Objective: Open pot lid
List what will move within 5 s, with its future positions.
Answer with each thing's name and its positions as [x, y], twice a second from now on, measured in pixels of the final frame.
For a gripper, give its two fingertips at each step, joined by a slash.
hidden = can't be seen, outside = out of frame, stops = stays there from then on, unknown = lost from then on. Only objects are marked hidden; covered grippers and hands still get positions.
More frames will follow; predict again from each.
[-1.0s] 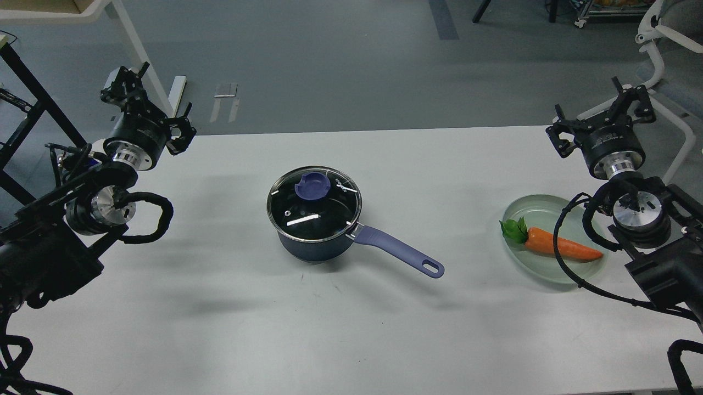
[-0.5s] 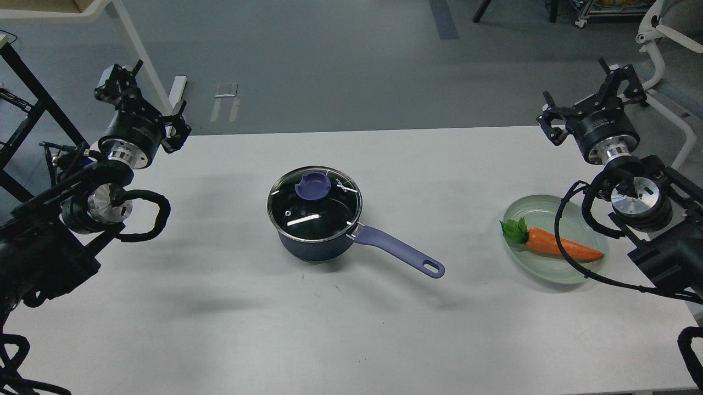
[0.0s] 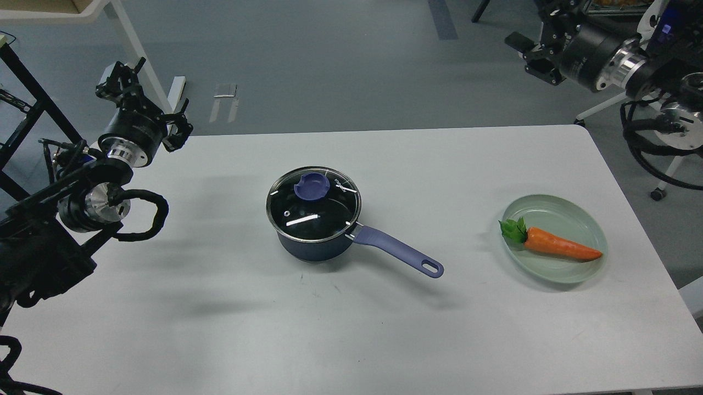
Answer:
glass pot lid with blue knob: [314, 203] [314, 203] [314, 203] [314, 203] [314, 203] [312, 204] [310, 205] [310, 206] [311, 206] [277, 185] [164, 210]
robot's left gripper: [139, 61]/[179, 98] [120, 52]/[162, 91] [130, 47]/[172, 87] [145, 40]/[184, 83] outside/[200, 48] [332, 74]/[307, 78] [337, 177]/[309, 146] [337, 200]/[311, 169] [326, 200]/[311, 182] [312, 180]/[300, 166] [183, 193]/[167, 183]
robot's right gripper: outside/[512, 35] [385, 128]/[421, 117] [397, 250]/[421, 223] [405, 267]/[421, 245] [401, 266]/[411, 253] [400, 261]/[408, 250] stops

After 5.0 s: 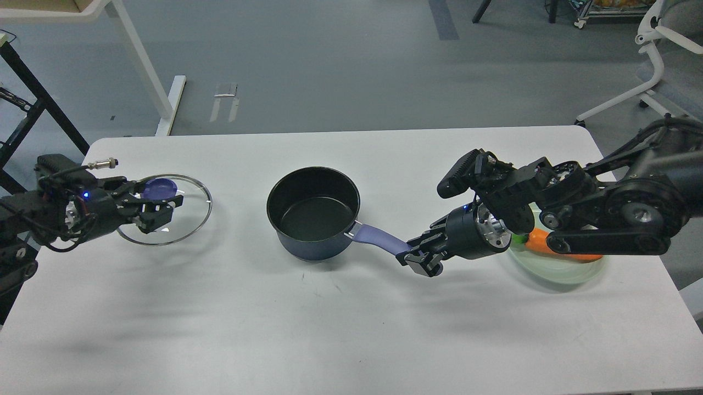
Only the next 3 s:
glass pot lid with blue knob: [164, 210] [153, 227] stops
robot's left gripper: [183, 193]/[167, 183] [164, 216]/[147, 205] [169, 219]/[135, 201] [137, 98]/[104, 112] [83, 13]/[96, 60] [133, 28]/[167, 71] [150, 57]/[192, 92]
robot's right gripper: [400, 259]/[408, 249] [399, 258]/[406, 249] [399, 257]/[407, 246] [392, 258]/[412, 232] [391, 99]/[424, 102] outside/[524, 36] [601, 15]/[555, 58]

